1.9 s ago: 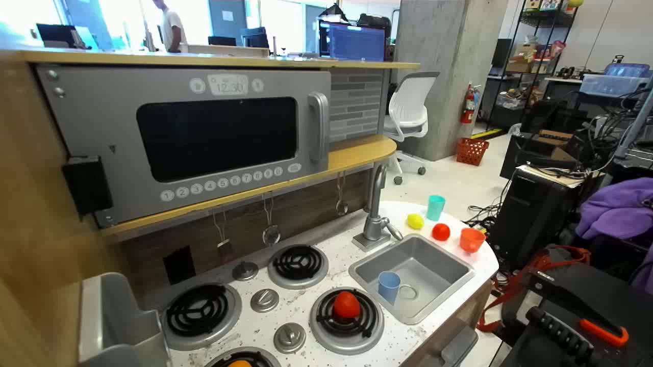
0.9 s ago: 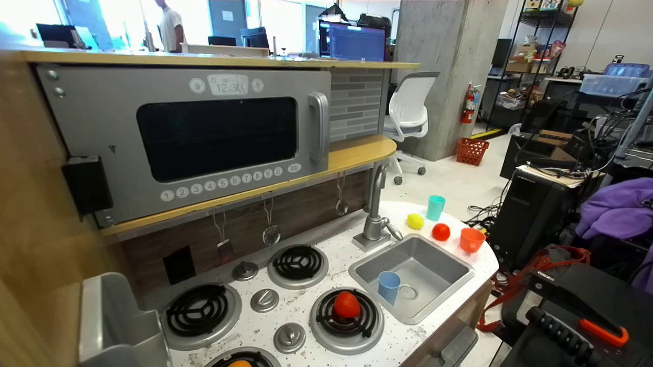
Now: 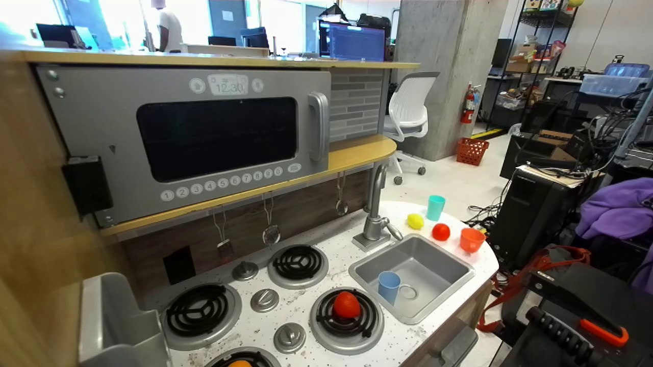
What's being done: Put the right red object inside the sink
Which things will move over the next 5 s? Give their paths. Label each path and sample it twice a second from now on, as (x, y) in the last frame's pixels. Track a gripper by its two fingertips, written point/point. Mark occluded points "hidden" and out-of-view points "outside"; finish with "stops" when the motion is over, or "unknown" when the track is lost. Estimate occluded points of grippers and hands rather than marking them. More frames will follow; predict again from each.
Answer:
gripper: outside outside (567, 48)/(536, 46) (538, 81)/(507, 82) (543, 106)/(514, 111) (524, 132)/(496, 139) (493, 153)/(465, 162) (482, 176)/(456, 188) (474, 191)/(449, 204) (469, 207)/(445, 221) (460, 216)/(439, 231)

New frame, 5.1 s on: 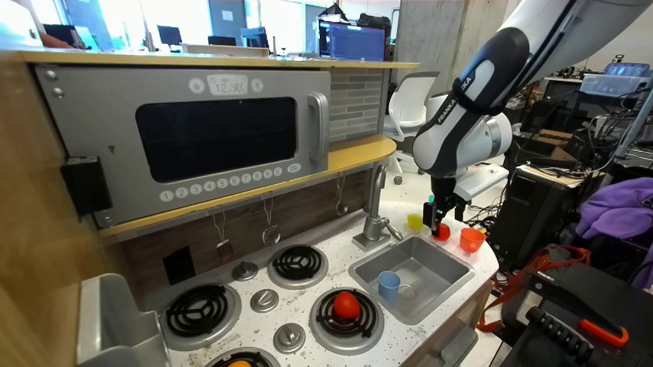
red toy tomato: (441, 232) (440, 227) (439, 221) (437, 215) (440, 223) (436, 248) (434, 258) (433, 266) (428, 275) (421, 280) (421, 280)
gripper: (459, 221)/(438, 235) (451, 225)/(434, 239) (442, 222)/(433, 230) (439, 212)/(430, 220) (439, 220)/(432, 230) (435, 242)/(428, 255) (433, 253)/(426, 267) (439, 257)/(432, 270) (426, 267)/(420, 281) (420, 270)/(414, 285) (423, 261)/(413, 285)

